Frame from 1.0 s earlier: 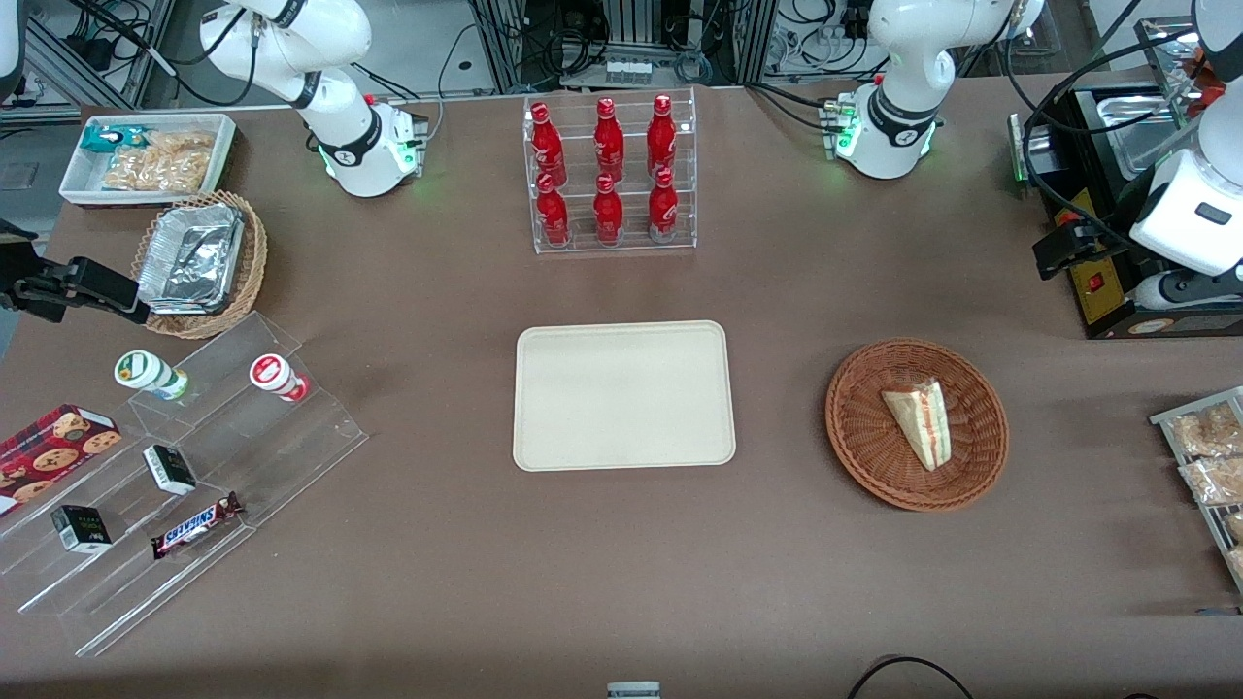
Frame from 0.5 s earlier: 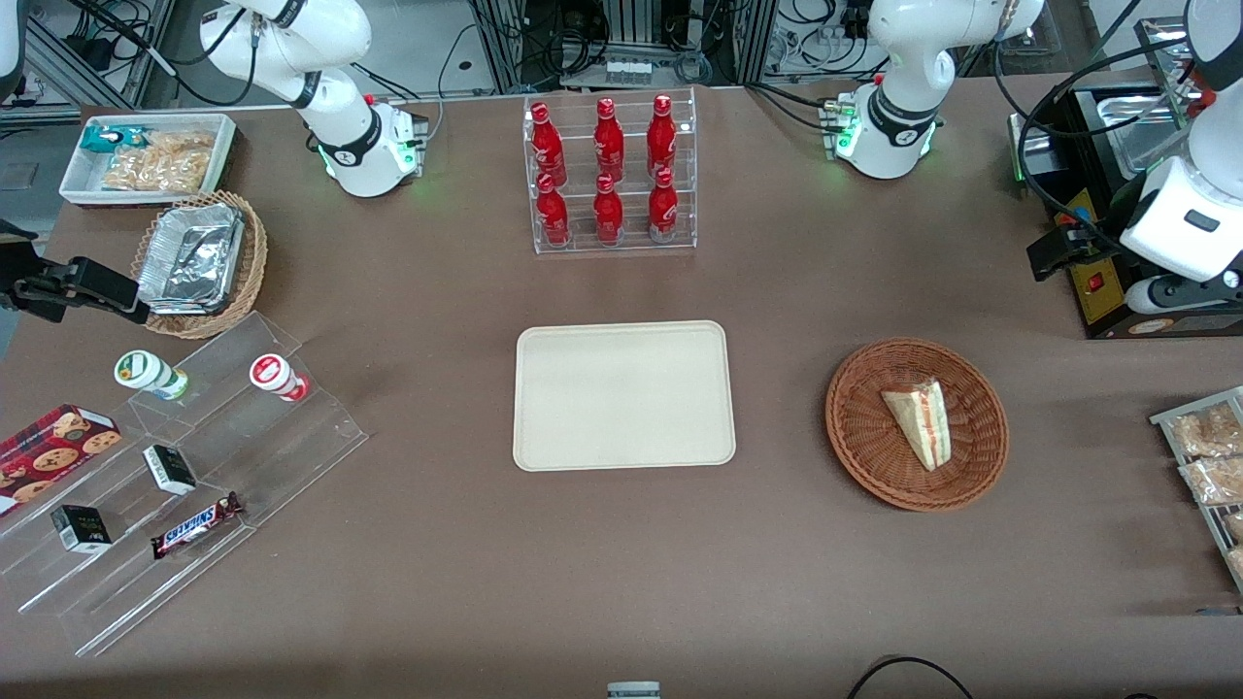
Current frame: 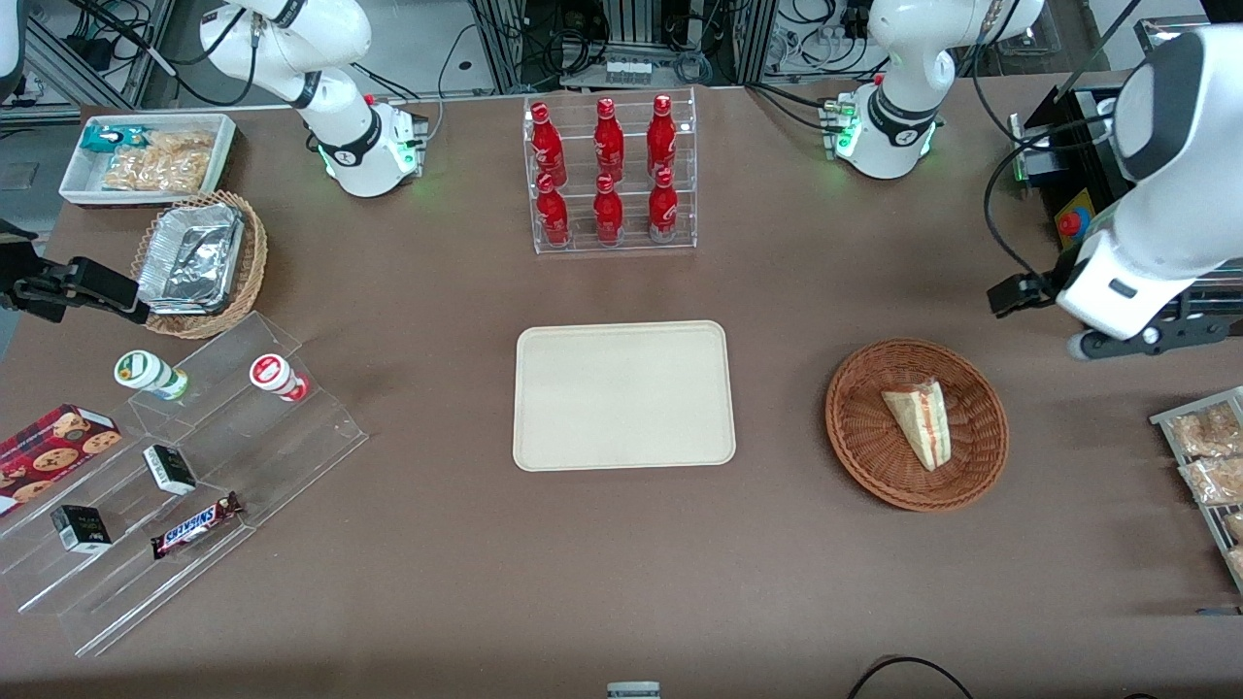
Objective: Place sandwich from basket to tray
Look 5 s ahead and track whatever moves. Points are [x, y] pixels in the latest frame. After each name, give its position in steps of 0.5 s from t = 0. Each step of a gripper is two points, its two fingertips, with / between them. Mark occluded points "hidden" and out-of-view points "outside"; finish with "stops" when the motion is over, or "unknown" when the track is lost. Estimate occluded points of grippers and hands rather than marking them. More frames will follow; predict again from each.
triangular sandwich: [921, 421] [921, 421] [921, 421] [921, 422] [924, 431] [906, 426] [779, 413] [686, 401] [627, 393] [625, 394] hidden
gripper: [1000, 311]/[1075, 300] [940, 370]/[999, 354] [908, 411]/[954, 386] [899, 413]/[937, 393] [917, 413]/[927, 409] [900, 403]/[909, 400] [772, 383]/[782, 381] [667, 372]/[676, 371] [618, 364]/[627, 363] [614, 374]/[644, 369] [615, 404]/[668, 392]

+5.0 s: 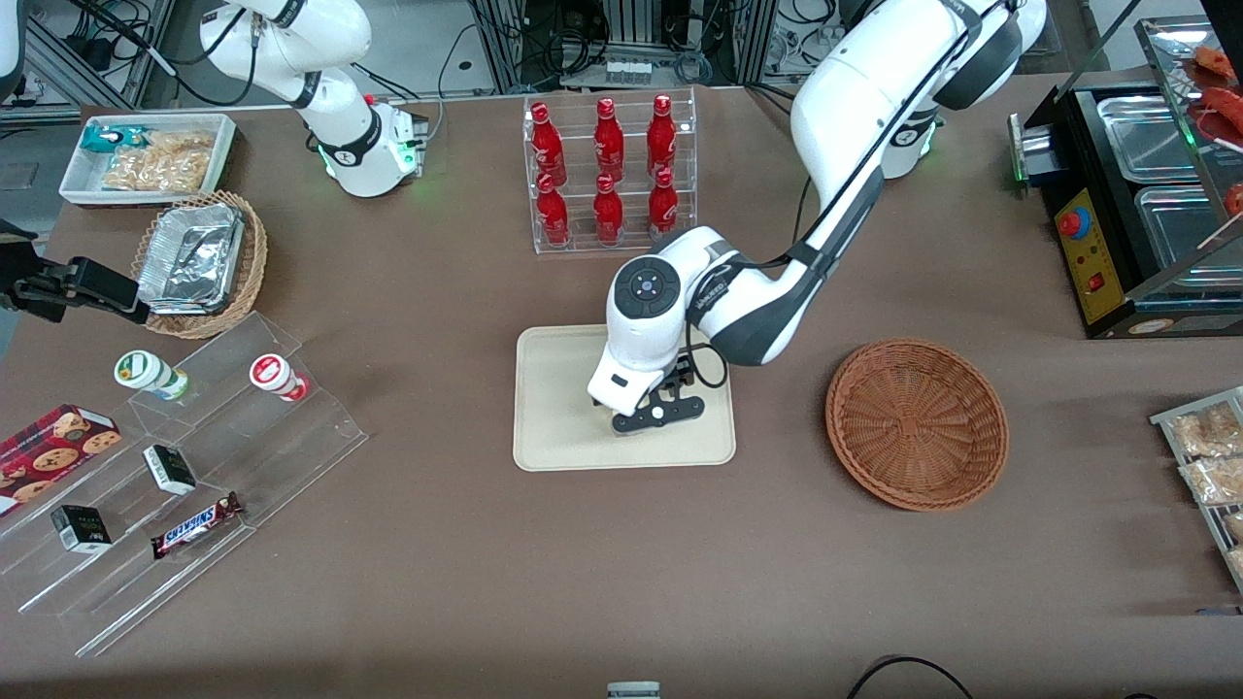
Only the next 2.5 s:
gripper: [616, 405]/[670, 393] [702, 424]/[761, 400] [898, 370]/[971, 353] [999, 296]/[1079, 282] [999, 266]/[1078, 251] [1008, 259]/[1086, 250]

